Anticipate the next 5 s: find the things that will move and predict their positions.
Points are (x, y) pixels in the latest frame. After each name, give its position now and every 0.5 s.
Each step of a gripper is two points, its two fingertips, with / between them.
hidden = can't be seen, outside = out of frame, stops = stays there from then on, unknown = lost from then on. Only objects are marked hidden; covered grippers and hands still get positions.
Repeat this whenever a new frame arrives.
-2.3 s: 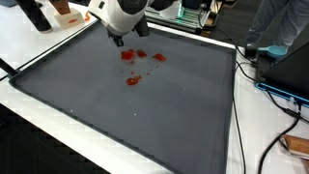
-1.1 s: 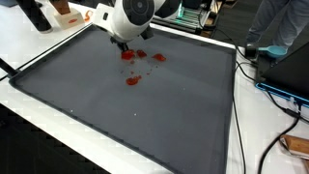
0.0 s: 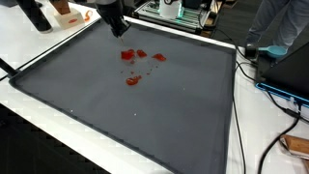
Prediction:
thin wooden stick: (121, 40) (126, 35) (131, 29) (135, 24) (139, 29) (147, 37) (156, 48) (159, 51) (158, 54) (158, 56) (157, 53)
gripper: (117, 33)/(119, 35) (124, 23)/(126, 23) (129, 16)/(131, 17) (129, 16)/(132, 16) (131, 18)/(133, 18) (143, 32)/(146, 32) (152, 42)/(155, 41) (154, 45)/(157, 44) (153, 49)/(156, 49) stops

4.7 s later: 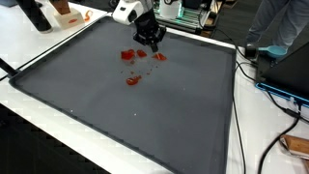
thin wooden stick: (158, 56) (156, 52) (158, 48) (157, 50) (156, 52) (157, 52) (153, 47) (149, 42) (154, 40) (164, 43) (174, 50)
gripper: (153, 50)/(156, 49) (152, 45)/(154, 44) (153, 42)/(156, 42) (153, 45)/(155, 44) (153, 47)/(155, 46) (153, 48)/(155, 47) (150, 45)/(152, 44) (145, 36)/(148, 35) (147, 31)/(150, 30) (158, 35)/(161, 34) (169, 44)/(171, 43)

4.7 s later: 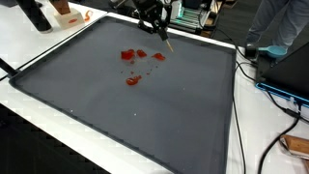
thin wooden stick: (169, 46) (179, 53) (181, 56) (182, 56) (182, 55) (182, 56) (182, 58) (182, 58) (177, 55) (167, 52) (158, 50)
gripper: (164, 40)/(166, 38) (173, 48)/(176, 46) (175, 51)/(178, 50) (175, 51)/(177, 50) (176, 50)/(178, 49) (176, 51)/(178, 50) (175, 53)/(178, 52) (175, 53)/(177, 52) (171, 50)/(173, 49) (162, 46)/(164, 46) (155, 44)/(158, 44)

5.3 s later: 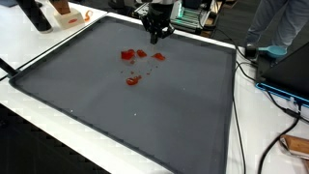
thin wooden stick: (154, 47) (146, 43) (142, 42) (139, 42) hidden hidden hidden hidden hidden hidden hidden
gripper: (153, 41)/(155, 42) (147, 36)/(149, 38) (143, 35)/(145, 37) (139, 37)/(141, 39) (139, 38)/(140, 40) (140, 41)/(141, 43) (140, 43)/(142, 45) (140, 43)/(141, 45) (140, 43)/(141, 45) (140, 42)/(142, 44) (142, 39)/(144, 41)

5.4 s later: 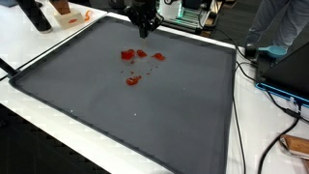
thin wooden stick: (145, 42) (149, 36) (152, 32) (151, 32) (139, 35) (128, 46) (124, 47) (120, 46) (120, 47) (122, 49) (122, 52)
gripper: (143, 35)/(145, 36) (146, 27)/(149, 28) (149, 23)/(152, 24) (149, 23)/(152, 24) (134, 26)/(137, 26) (122, 38)/(125, 39) (119, 40)/(121, 41) (114, 39)/(116, 39) (118, 38)/(119, 38) (116, 42)/(118, 43) (117, 46)/(119, 47)

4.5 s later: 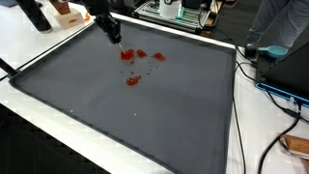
thin wooden stick: (122, 49) (122, 52) (122, 52) (120, 50) (116, 43) (111, 32) (107, 21) (106, 16) (106, 13) (113, 12) (131, 12)
gripper: (116, 41)/(118, 42) (117, 46)/(119, 47) (117, 47)/(119, 47) (117, 45)/(118, 46) (110, 39)/(112, 39) (102, 24)/(103, 24) (98, 9)/(100, 9) (99, 2)/(101, 2) (99, 0)/(101, 0) (104, 2)/(107, 2) (123, 5)/(125, 3)

